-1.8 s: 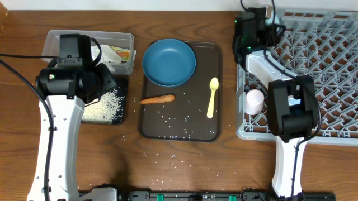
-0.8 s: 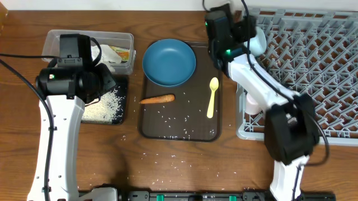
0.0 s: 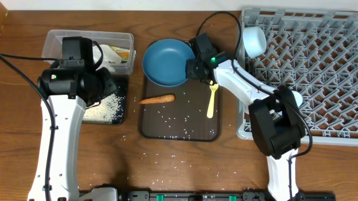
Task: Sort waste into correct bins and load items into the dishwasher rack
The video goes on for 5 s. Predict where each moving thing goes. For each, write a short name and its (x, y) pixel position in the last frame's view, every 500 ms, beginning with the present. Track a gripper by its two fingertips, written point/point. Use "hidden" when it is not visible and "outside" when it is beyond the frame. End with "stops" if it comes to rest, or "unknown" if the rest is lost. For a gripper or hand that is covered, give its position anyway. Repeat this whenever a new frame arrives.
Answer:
dark blue plate: (169, 63) (166, 71) (182, 61) (277, 21) hidden hidden hidden (340, 32) hidden hidden (322, 44)
carrot: (158, 99) (156, 111) (146, 115) stops
robot's left gripper: (96, 94)/(111, 86) (96, 94)/(111, 86) (96, 93)/(111, 84) (95, 90)/(111, 81) (95, 86)/(111, 76) (95, 84)/(111, 74) stops
robot's right gripper: (189, 71)/(198, 71) (193, 71)/(193, 71) (212, 55)/(212, 55) (338, 14)/(338, 14) outside outside outside (331, 27)/(349, 14) (322, 30)/(351, 13) (283, 24)/(315, 6) (210, 59)/(230, 55)

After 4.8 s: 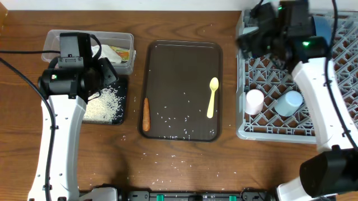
yellow plastic spoon: (213, 97) (213, 97) (213, 97) (212, 98) (213, 98) (247, 76) (273, 60) (266, 71) stops
robot's left gripper: (95, 82)/(111, 72) (95, 83)/(111, 73) (95, 83)/(111, 73) (95, 83)/(111, 73) (95, 83)/(111, 73) (95, 83)/(111, 73) (95, 83)/(111, 73) (95, 83)/(111, 73) (108, 90)/(125, 82) (142, 119)/(158, 115) (142, 117)/(157, 114)
robot's right gripper: (234, 43)/(257, 33) (200, 83)/(216, 82) (208, 92)/(217, 92) (211, 97)/(213, 96) (212, 97)/(214, 97) (238, 63)/(242, 63) (276, 58)/(279, 58) (262, 60)/(280, 60) (246, 54)/(268, 52) (235, 58)/(259, 56) (235, 60)/(259, 58)

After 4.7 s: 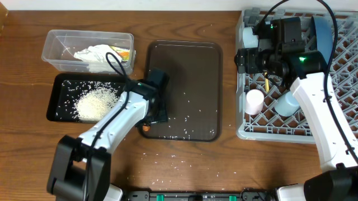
carrot: (146, 115) (146, 115) (148, 117) (131, 108) (109, 105) (88, 101) stops
robot's left gripper: (144, 121)/(160, 119) (142, 119)/(156, 116) (145, 120)/(149, 119) (109, 97)/(113, 94) (86, 104)/(89, 100) (84, 107)/(91, 99) (55, 93)/(72, 70) stops
robot's right gripper: (235, 59)/(259, 57) (236, 61)/(259, 59) (236, 62)/(260, 60) (236, 62)/(260, 60) (237, 62)/(261, 60) (236, 62)/(263, 60) (260, 58)/(296, 56) (283, 71)/(326, 69) (284, 82)/(328, 76) (257, 114)/(288, 108) (251, 118)/(280, 111)

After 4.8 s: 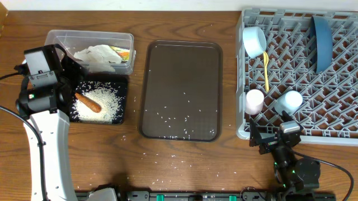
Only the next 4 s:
robot's left gripper: (54, 94)/(73, 69) (54, 94)/(73, 69) (54, 94)/(73, 69) (54, 99)/(74, 74) (78, 103)/(105, 92) (88, 120)/(114, 111) stops

